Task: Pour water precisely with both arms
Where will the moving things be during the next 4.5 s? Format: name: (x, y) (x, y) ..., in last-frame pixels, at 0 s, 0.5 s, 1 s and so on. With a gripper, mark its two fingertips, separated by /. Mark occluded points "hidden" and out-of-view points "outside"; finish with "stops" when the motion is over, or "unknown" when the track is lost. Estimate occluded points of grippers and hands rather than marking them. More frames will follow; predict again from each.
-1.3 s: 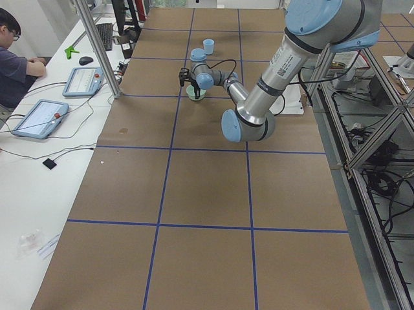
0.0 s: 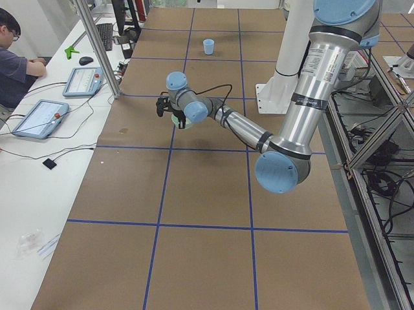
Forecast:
light green bowl: (183, 119) (190, 148) (197, 177) (200, 188) (200, 190) stops
robot's left gripper: (184, 127)/(184, 126) (191, 159)/(191, 159) (197, 188)/(197, 188) (199, 201)/(199, 201) (197, 201)/(198, 197) (182, 198)/(186, 180) (154, 191)/(162, 173) (140, 206)/(152, 186) (163, 227)/(172, 205) (172, 228)/(179, 205)
robot's right gripper: (200, 2)/outside (200, 2)/outside (200, 2)/outside (200, 2)/outside (200, 2)/outside (202, 2)/outside (205, 1)/outside (206, 3)/outside (207, 5)/(207, 0) (210, 6)/(210, 1)

